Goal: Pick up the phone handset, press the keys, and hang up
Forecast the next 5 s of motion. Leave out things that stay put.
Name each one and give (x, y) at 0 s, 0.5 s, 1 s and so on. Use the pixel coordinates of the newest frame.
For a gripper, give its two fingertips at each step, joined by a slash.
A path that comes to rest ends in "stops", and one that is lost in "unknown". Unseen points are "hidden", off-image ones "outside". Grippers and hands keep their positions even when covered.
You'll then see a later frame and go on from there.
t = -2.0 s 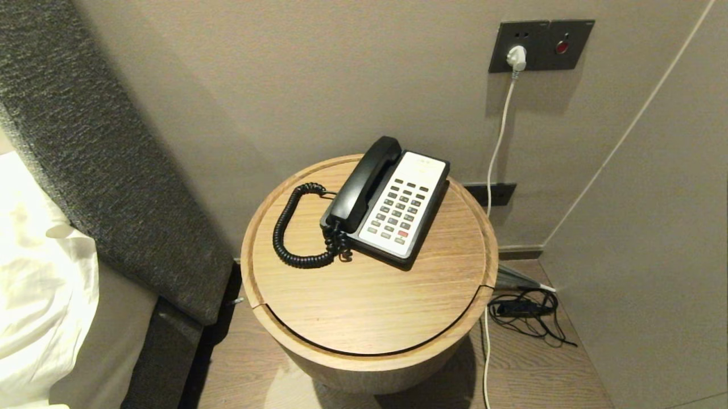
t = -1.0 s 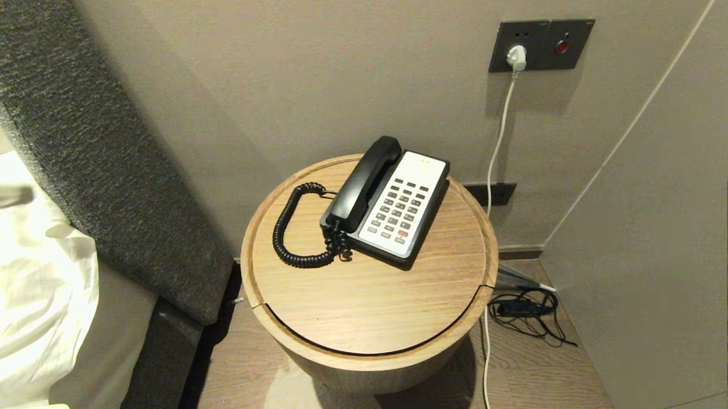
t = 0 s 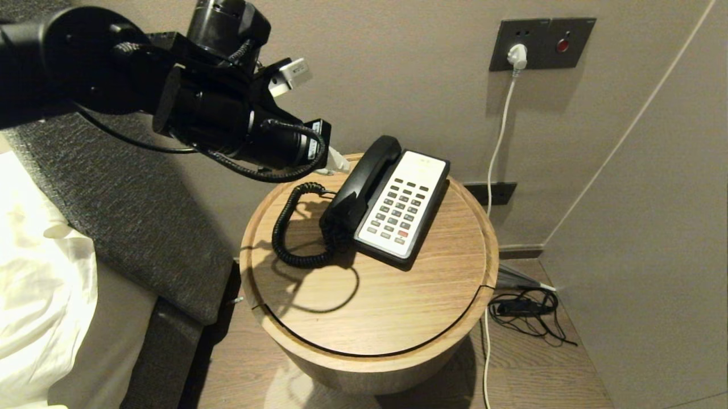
black phone handset: (362, 185) (362, 185) (362, 185) (362, 185) (362, 185) (359, 181) (345, 168) (326, 150) (307, 133) (289, 111) (254, 107)
robot's left gripper: (333, 168)/(347, 167) (335, 168)/(375, 173) (337, 163)/(386, 174) (337, 166)/(388, 179) (339, 170)/(384, 182) (348, 173)/(367, 178) (344, 159)/(365, 164) (318, 146)/(342, 150) (290, 131)/(316, 135) (281, 113)/(308, 114) (243, 107)/(270, 107)
robot's right gripper: outside outside outside outside outside outside outside outside outside (649, 161)/(650, 161) (475, 181)/(476, 181)

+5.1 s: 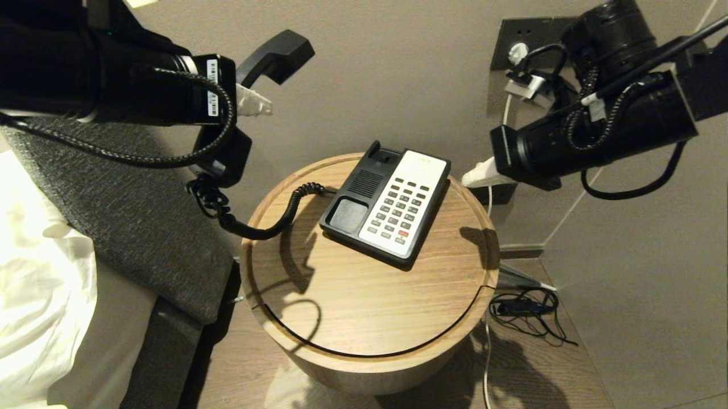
black phone handset: (249, 107) (201, 112) (195, 117) (191, 123) (187, 128) (185, 133) (182, 139) (179, 145) (175, 153) stops
robot's left gripper: (238, 107)/(266, 107) (193, 113)/(221, 113) (180, 119)/(209, 117) (180, 125)/(209, 124) (180, 129)/(208, 127) (172, 132)/(201, 130) (174, 139)/(203, 137) (173, 146)/(202, 143) (169, 153)/(198, 151) stops
robot's right gripper: (465, 181)/(466, 182) (417, 199)/(418, 199) (412, 206)/(413, 206) (420, 211)/(421, 211) (417, 202)/(418, 202) (408, 200)/(409, 200) (402, 213)/(403, 213) (408, 219)/(409, 219) (402, 237)/(403, 237) (397, 238)/(398, 238) (396, 235)/(397, 235)

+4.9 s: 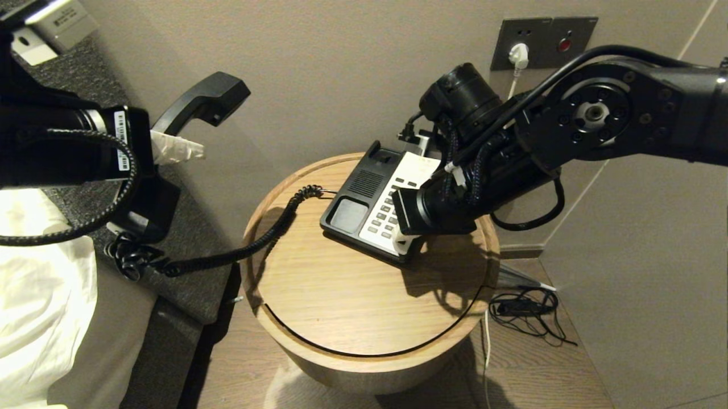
black phone handset: (177, 155) (179, 155) (179, 156) (179, 158) (184, 161) (233, 171) (298, 174) (334, 183) (348, 181) (357, 181) (358, 184)
robot's left gripper: (171, 154)/(199, 151) (173, 154)/(201, 151) (173, 155)/(202, 153) (173, 156)/(202, 154) (174, 160)/(203, 158) (225, 173)/(252, 175) (288, 171)/(313, 175) (324, 172)/(347, 177) (334, 175)/(357, 182) (343, 174)/(365, 182) (345, 176)/(367, 184)
robot's right gripper: (395, 236)/(396, 236) (400, 234)/(401, 234) (399, 237)/(400, 237) (401, 239)/(402, 238) (418, 212)/(420, 212) (534, 126)/(535, 127) outside outside outside stops

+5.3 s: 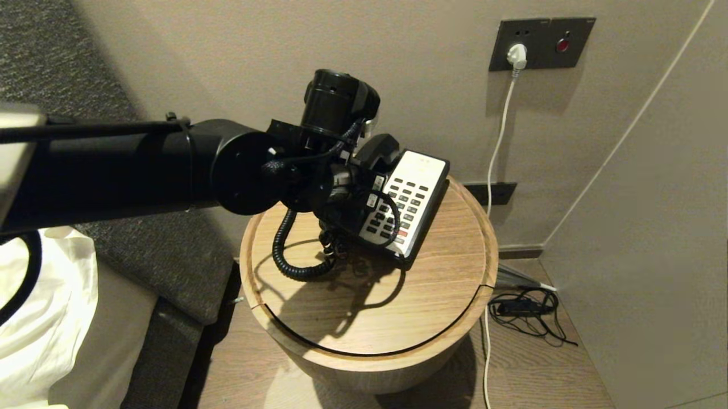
black phone handset: (358, 185) (357, 190) (350, 210) (351, 213) (353, 201) (355, 189) (358, 180) (361, 178) (363, 178) (365, 184) (366, 187)
robot's left gripper: (346, 178)/(368, 185) (345, 182)/(369, 191) (337, 177)/(379, 192) (339, 178)/(376, 191) (338, 177)/(360, 185) (342, 150)/(365, 158) (356, 148)/(379, 156) (360, 147)/(382, 154) (363, 150)/(384, 157) (365, 154)/(386, 162) (361, 154)/(395, 166)

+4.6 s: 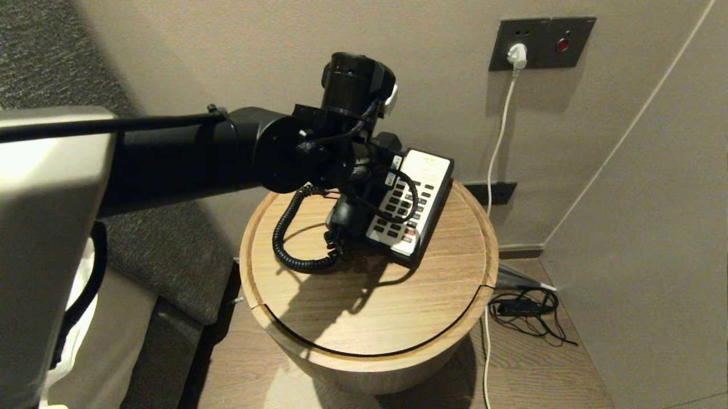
robot's left gripper: (365, 155)/(386, 162) (360, 153)/(397, 165) (354, 143)/(403, 158) (348, 141)/(402, 157) (341, 149)/(396, 166) (335, 152)/(391, 169) (333, 158)/(389, 176) (341, 160)/(383, 173) (351, 160)/(373, 166) (353, 154)/(375, 161) (356, 152)/(378, 159)

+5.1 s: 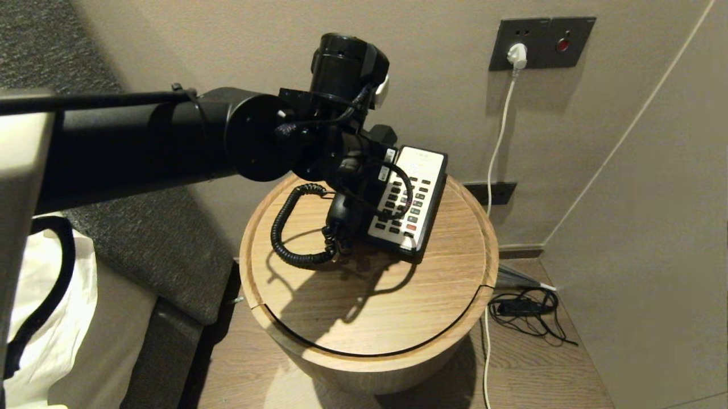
robot's left gripper: (357, 152)/(379, 159) (363, 149)/(385, 156) (364, 154)/(386, 161) (363, 156)/(385, 163) (359, 152)/(390, 162) (352, 144)/(391, 156) (349, 144)/(352, 145) (277, 131)/(280, 132) (139, 109)/(143, 109) (87, 139)/(91, 139) (69, 145)/(73, 145)
robot's right gripper: outside outside outside outside outside outside outside outside (584, 166)/(585, 167) (416, 218)/(418, 219) (409, 231)/(411, 231)

